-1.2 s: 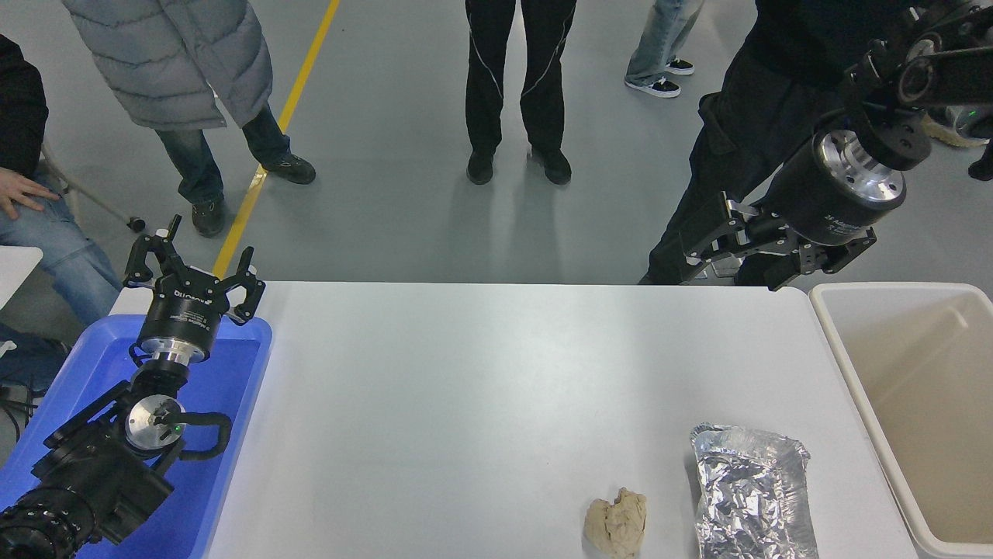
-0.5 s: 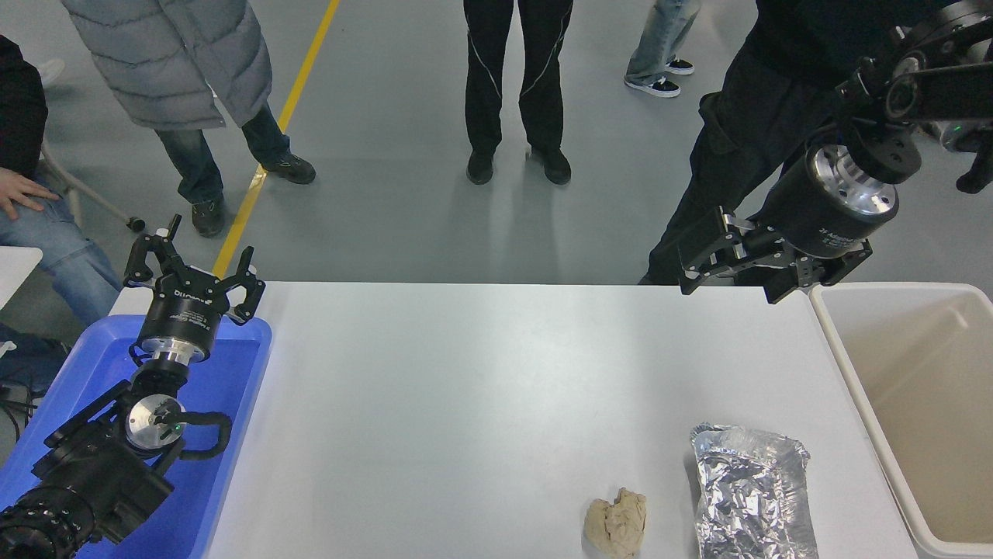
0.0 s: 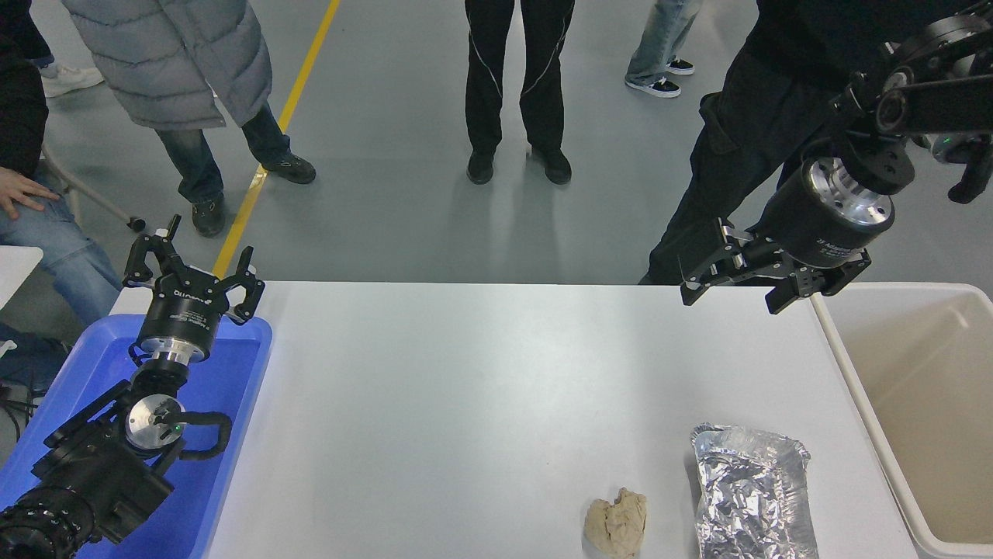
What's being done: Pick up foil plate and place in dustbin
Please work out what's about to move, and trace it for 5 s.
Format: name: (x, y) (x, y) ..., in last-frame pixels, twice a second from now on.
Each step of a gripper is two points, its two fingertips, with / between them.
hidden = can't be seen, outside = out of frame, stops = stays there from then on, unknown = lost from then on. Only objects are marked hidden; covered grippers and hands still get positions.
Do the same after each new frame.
crinkled foil plate: (754, 498) (754, 498) (754, 498) (754, 498) (754, 498) (754, 498) (754, 498) (761, 504) (764, 491) (759, 431) (752, 350)
robot's right gripper: (692, 296)/(771, 305) (687, 271)/(765, 287) (712, 347)/(786, 362) (776, 420)/(850, 426) (778, 490)/(851, 496) (781, 507)/(850, 512) (793, 513)/(826, 517) (808, 522)/(808, 522) (810, 512)/(810, 512) (805, 466)/(805, 466) (795, 340)/(795, 340)

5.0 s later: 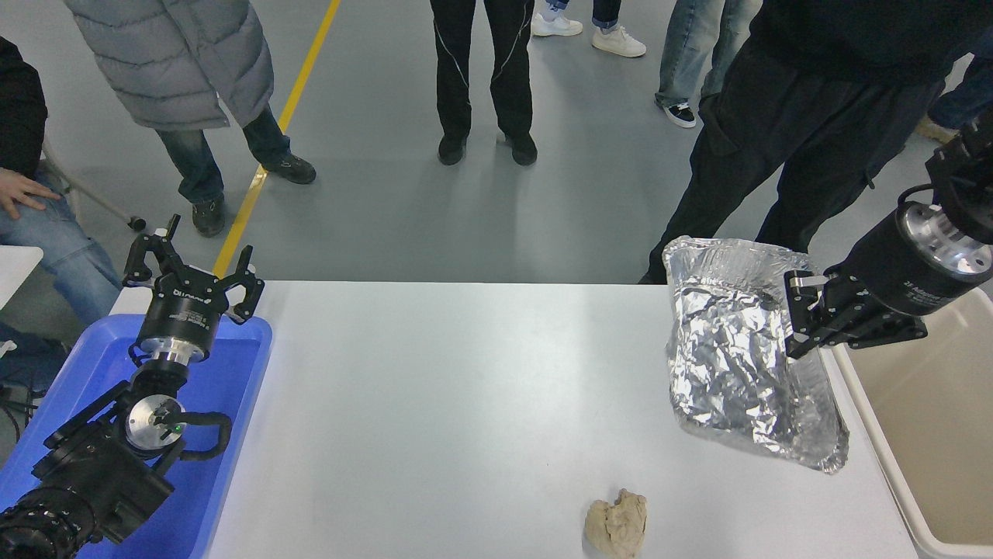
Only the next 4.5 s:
crinkled foil plate: (752, 353) (787, 304) (906, 297) (984, 323) (990, 358) (983, 372) (965, 388) (897, 458) hidden hidden
robot's right gripper: (795, 344)/(795, 344) (813, 294)/(813, 294) (967, 302)/(967, 302) outside outside outside outside outside (985, 373)/outside (836, 374)/(900, 419)

